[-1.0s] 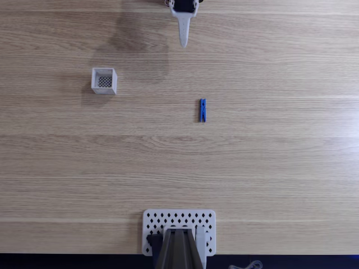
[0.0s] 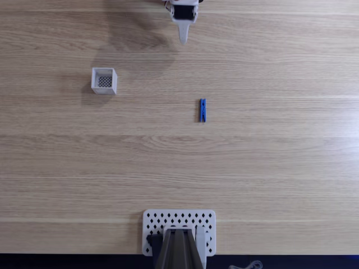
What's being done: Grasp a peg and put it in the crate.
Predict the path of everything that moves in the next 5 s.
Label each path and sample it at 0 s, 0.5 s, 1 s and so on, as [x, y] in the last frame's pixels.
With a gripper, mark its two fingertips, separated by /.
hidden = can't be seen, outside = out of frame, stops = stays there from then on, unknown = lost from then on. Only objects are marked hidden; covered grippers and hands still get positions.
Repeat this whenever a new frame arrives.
blue clothes peg: [203, 110] [203, 110] [203, 110] [203, 110] [203, 110] [203, 110] [203, 110] [203, 110] [200, 110] [180, 112] [102, 83]
gripper: [183, 43]/[183, 43] [181, 59]/[181, 59] [192, 89]/[192, 89] [195, 98]/[205, 97] [197, 104]/[210, 103] [206, 103]/[218, 102] [201, 106]/[214, 105] [198, 106]/[211, 105] [198, 106]/[201, 106] [177, 108]/[180, 108] [107, 80]/[109, 81]

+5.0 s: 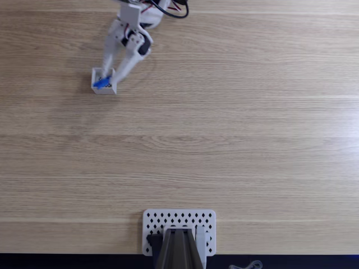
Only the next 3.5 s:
blue clothes peg: [102, 83] [93, 79] [93, 79] [96, 81] [100, 84] stops
gripper: [107, 80]/[109, 81] [99, 77]/[102, 78] [100, 77]/[102, 79] [102, 78]/[104, 79] [102, 78]/[106, 81] [113, 80]/[113, 80] [179, 68]/[179, 68] [186, 54]/[186, 54]

